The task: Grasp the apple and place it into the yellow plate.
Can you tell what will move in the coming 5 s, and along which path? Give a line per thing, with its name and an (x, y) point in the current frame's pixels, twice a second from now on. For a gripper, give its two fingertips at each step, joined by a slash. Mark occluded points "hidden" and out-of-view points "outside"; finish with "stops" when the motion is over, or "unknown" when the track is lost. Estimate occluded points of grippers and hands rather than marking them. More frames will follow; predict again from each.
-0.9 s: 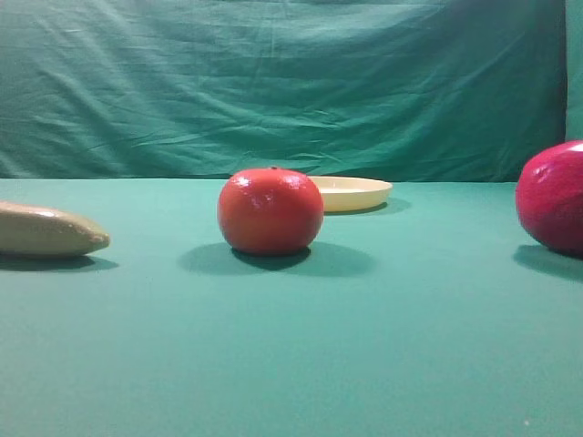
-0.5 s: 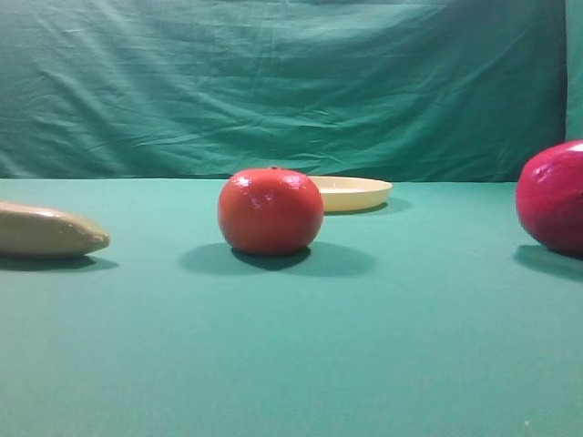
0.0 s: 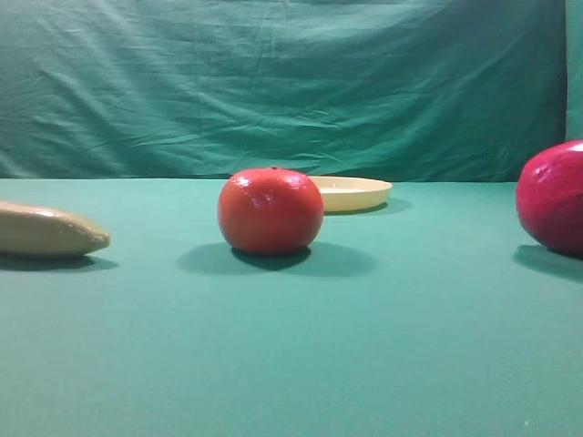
red apple: (578, 198) (578, 198) (578, 198) (578, 198) (578, 198) (578, 198) (578, 198) (578, 198) (578, 198) (581, 198) (520, 109)
black robot gripper: outside outside outside outside outside outside outside (574, 76)/(581, 73) (539, 160)/(581, 155) (528, 223)/(581, 216) (463, 134)/(562, 123)

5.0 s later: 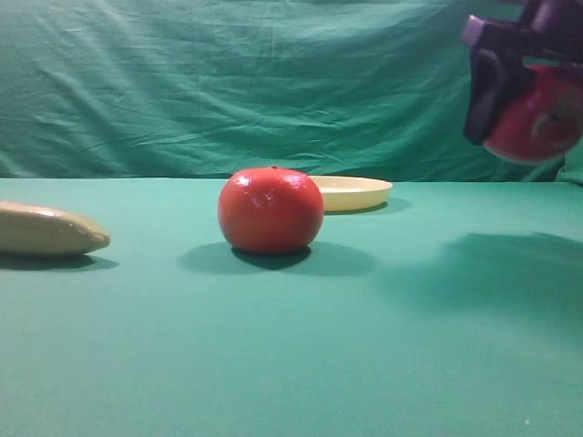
red apple: (532, 114) (388, 48) (357, 127) (331, 156) (324, 162) (329, 163) (330, 163) (327, 164) (317, 163) (324, 164) (325, 164)
black robot gripper: (474, 140)/(574, 129) (344, 64)/(425, 52) (318, 142)/(388, 131) (304, 134)/(371, 125) outside outside outside outside outside outside outside

